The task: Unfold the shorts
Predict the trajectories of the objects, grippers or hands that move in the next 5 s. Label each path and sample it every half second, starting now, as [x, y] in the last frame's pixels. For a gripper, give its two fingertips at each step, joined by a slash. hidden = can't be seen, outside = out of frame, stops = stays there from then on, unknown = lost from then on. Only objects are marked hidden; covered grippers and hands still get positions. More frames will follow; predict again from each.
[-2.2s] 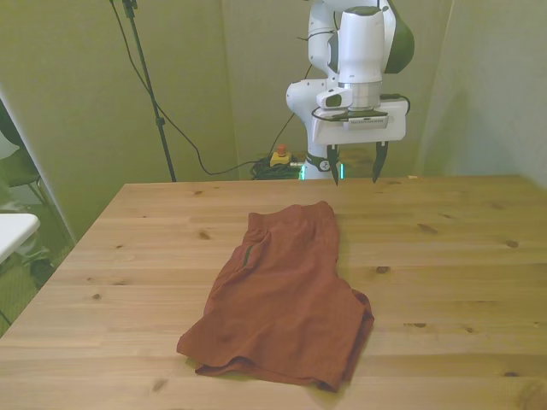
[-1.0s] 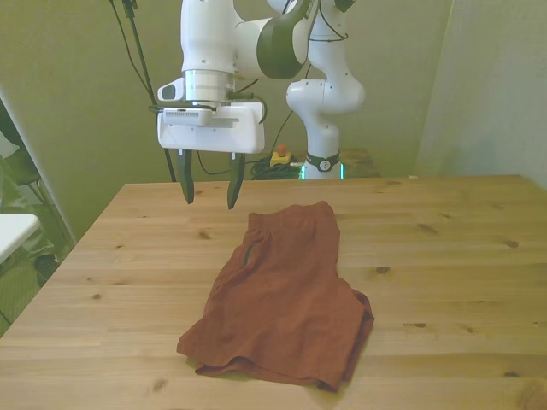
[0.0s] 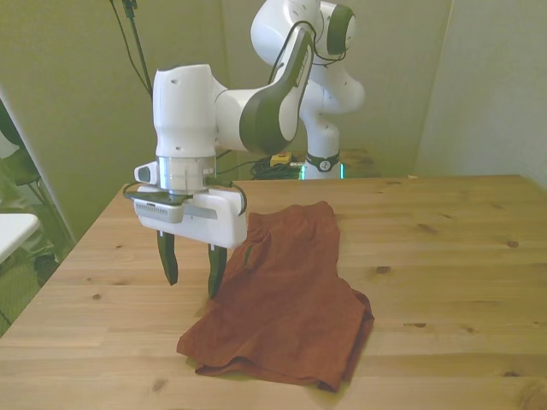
rust-red shorts: [283, 301] [283, 301] [283, 301] [283, 301] [282, 301] [289, 301] [299, 301] [310, 302] [331, 309] [339, 315] [340, 317]
gripper: [176, 280]/[211, 293] [189, 310]/[227, 325] [196, 313]/[228, 326] [206, 317]/[220, 323] [211, 320]/[212, 321] [204, 303]/[204, 303] [297, 273]/[297, 273] [417, 278]/[417, 278] [470, 305]/[470, 305] [489, 335]/[489, 335] [485, 341]/[488, 340]

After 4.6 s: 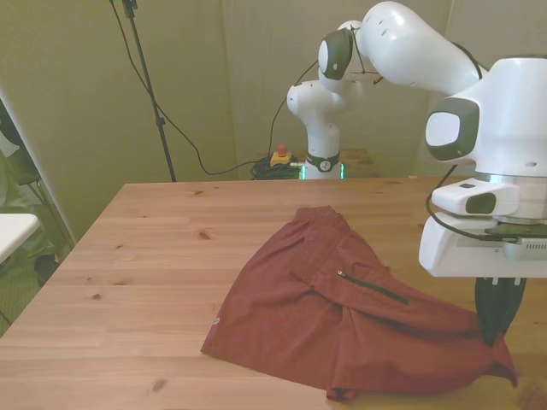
gripper: [489, 337]/[489, 337] [482, 341]/[491, 341] [433, 311]/[468, 313] [391, 300]/[446, 302] [341, 272]/[388, 263] [302, 256]/[342, 238] [278, 263]/[315, 245] [287, 278]/[323, 259] [297, 280]/[332, 260] [305, 276]/[328, 263] [312, 272]/[320, 267]

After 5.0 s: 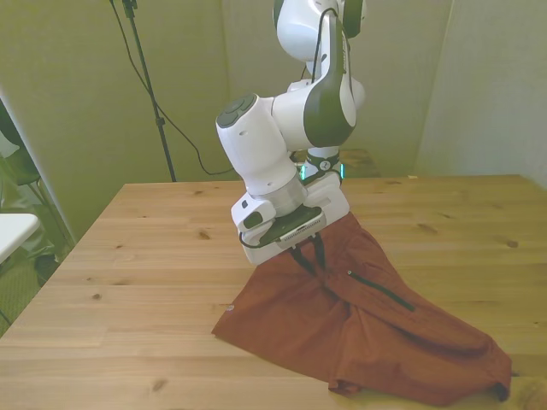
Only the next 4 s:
rust-red shorts: [350, 314] [353, 313] [357, 312] [366, 311] [378, 309] [389, 307] [406, 307] stops
gripper: [312, 272]/[320, 267] [318, 265]/[318, 265] [345, 235]/[345, 235] [438, 224]/[438, 224] [459, 228]/[459, 228] [482, 249]/[482, 249] [498, 243]/[498, 243] [497, 245]/[497, 245] [493, 238]/[498, 230]

